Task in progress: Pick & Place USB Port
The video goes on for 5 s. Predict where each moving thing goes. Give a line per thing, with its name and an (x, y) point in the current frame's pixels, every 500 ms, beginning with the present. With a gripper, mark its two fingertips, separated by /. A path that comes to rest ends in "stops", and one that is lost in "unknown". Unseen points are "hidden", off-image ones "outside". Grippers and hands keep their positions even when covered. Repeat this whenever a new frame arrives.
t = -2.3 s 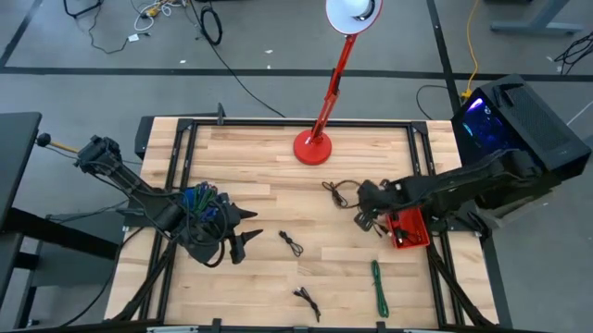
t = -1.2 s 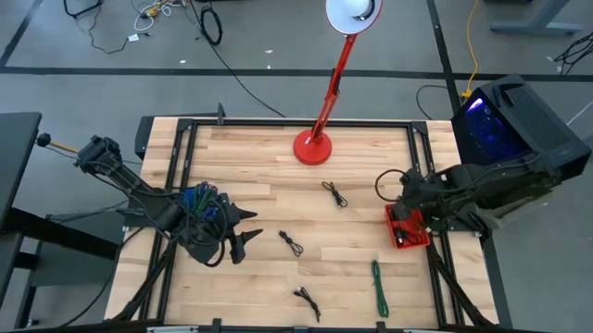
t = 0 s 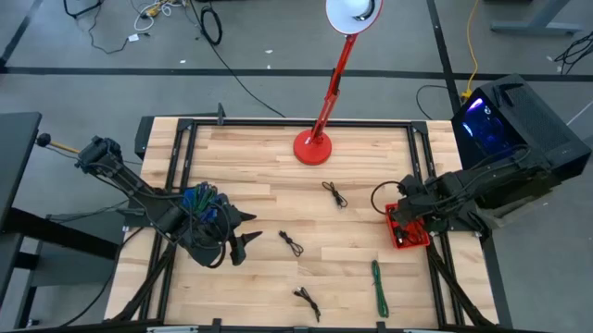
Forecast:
black USB cable: (335, 194) (335, 194) (335, 194) (335, 194) (336, 194) (336, 194) (337, 193) (346, 195) (378, 208) (395, 210) (401, 214)
robot's right gripper: (404, 204)/(404, 204) (401, 206)/(404, 204) (367, 197)/(370, 194) (347, 189)/(353, 183) (337, 193)/(344, 186) (334, 197)/(340, 190) (337, 196)/(337, 195) (345, 198)/(345, 197) (379, 212)/(379, 212) (395, 216)/(395, 215) (407, 218)/(407, 217)

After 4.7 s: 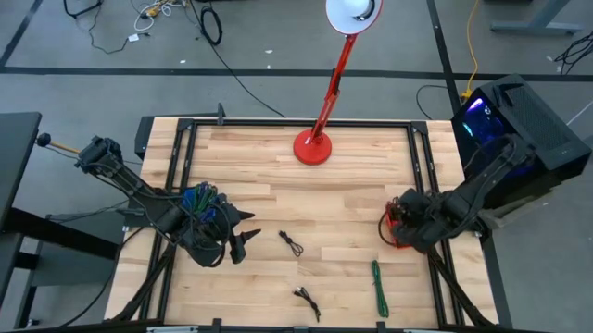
robot's right gripper: (399, 216)/(400, 215) (408, 219)/(408, 219) (410, 219)/(412, 218) (406, 220)/(414, 214) (372, 233)/(377, 226) (333, 244)/(336, 235) (310, 246)/(312, 238) (304, 247)/(306, 239) (300, 252)/(302, 245) stops

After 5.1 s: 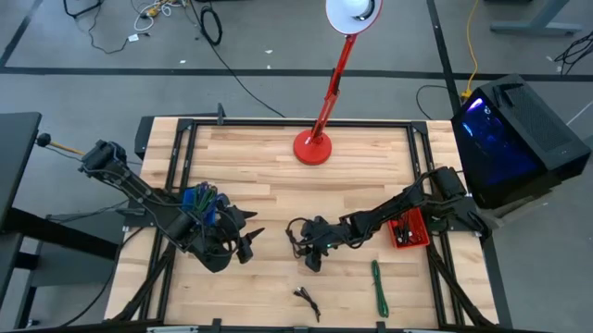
black USB cable: (294, 243) (294, 247) (285, 249) (307, 216) (373, 205) (392, 212) (402, 219) (402, 220) (402, 221) (402, 221) hidden
robot's left gripper: (258, 214)/(264, 228) (258, 214)/(264, 228) (258, 214)/(264, 228) (257, 215)/(264, 229) (257, 218)/(263, 232) (257, 219)/(263, 233) (257, 219)/(263, 233) (257, 219)/(263, 233) (257, 219)/(263, 233) (260, 224)/(266, 239) (288, 269)/(287, 285)
robot's right gripper: (297, 253)/(300, 245) (301, 255)/(302, 251) (295, 248)/(296, 248) (320, 217)/(320, 217) (386, 208)/(386, 208) (405, 220)/(405, 220) (424, 227)/(424, 227) (424, 227)/(424, 227) (419, 226)/(424, 222) (401, 231)/(406, 225) (363, 240)/(366, 233)

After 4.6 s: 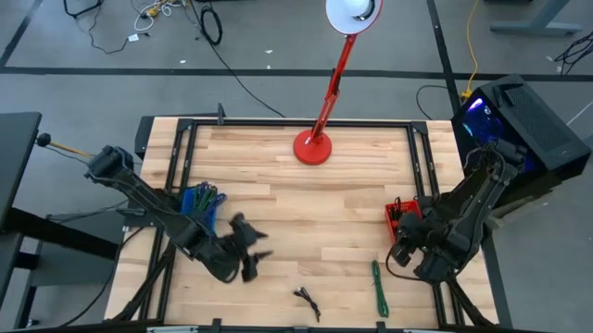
black USB cable: (309, 302) (309, 302) (309, 302) (309, 302) (309, 302) (309, 302) (310, 300) (312, 298) (317, 283) (322, 259) (320, 245)
robot's left gripper: (267, 236)/(271, 251) (291, 269)/(289, 285) (295, 278)/(294, 293) (296, 280)/(294, 295) (298, 281)/(296, 296) (299, 284)/(297, 299) (301, 286)/(299, 297) (301, 293)/(301, 293) (302, 284)/(302, 284) (309, 255)/(309, 256) (311, 245)/(311, 245)
robot's right gripper: (393, 234)/(398, 228) (359, 240)/(362, 232) (355, 238)/(358, 230) (355, 239)/(358, 231) (355, 239)/(358, 231) (355, 239)/(358, 231) (355, 239)/(358, 231) (355, 239)/(358, 231) (353, 241)/(356, 233) (326, 257)/(327, 248) (326, 257)/(327, 248)

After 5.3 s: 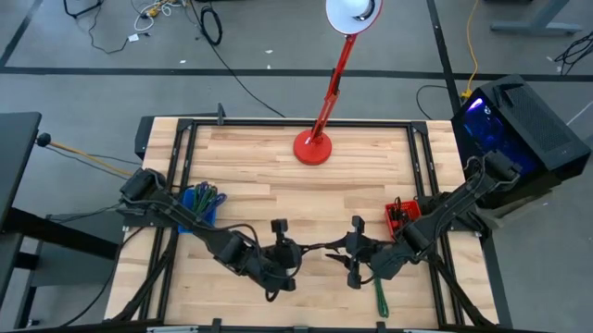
black USB cable: (319, 247) (320, 250) (320, 248) (323, 245) (351, 230) (389, 220) (405, 219) (405, 221) stops
robot's left gripper: (307, 248)/(308, 249) (308, 252)/(308, 252) (310, 249)/(310, 250) (310, 248)/(310, 252) (297, 242)/(298, 246) (289, 248)/(290, 251) stops
robot's right gripper: (325, 254)/(326, 245) (323, 251)/(325, 243) (318, 247)/(319, 246) (318, 248)/(318, 247) (348, 231)/(348, 230) (394, 223)/(395, 223) (420, 223)/(420, 222) (426, 222)/(427, 221) (421, 218)/(422, 217) stops

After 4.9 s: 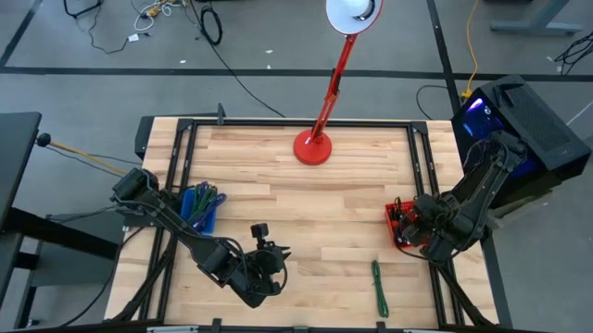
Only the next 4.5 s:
green cable: (379, 289) (379, 289) (379, 289) (379, 289) (379, 289) (378, 290) (372, 281) (361, 256) (349, 222) (348, 218)
robot's left gripper: (289, 247)/(290, 251) (289, 247)/(290, 251) (289, 247)/(290, 251) (289, 247)/(290, 251) (289, 247)/(290, 251) (289, 247)/(290, 251) (289, 247)/(290, 251) (291, 244)/(292, 248) (322, 234)/(323, 238) (346, 228)/(346, 233)
robot's right gripper: (417, 218)/(422, 214) (388, 249)/(391, 243) (387, 275)/(390, 269) (382, 281)/(384, 275) (378, 286)/(380, 280) (374, 290)/(377, 280) (375, 283)/(376, 279) (362, 261)/(362, 261) (344, 214)/(344, 214) (346, 220)/(346, 219)

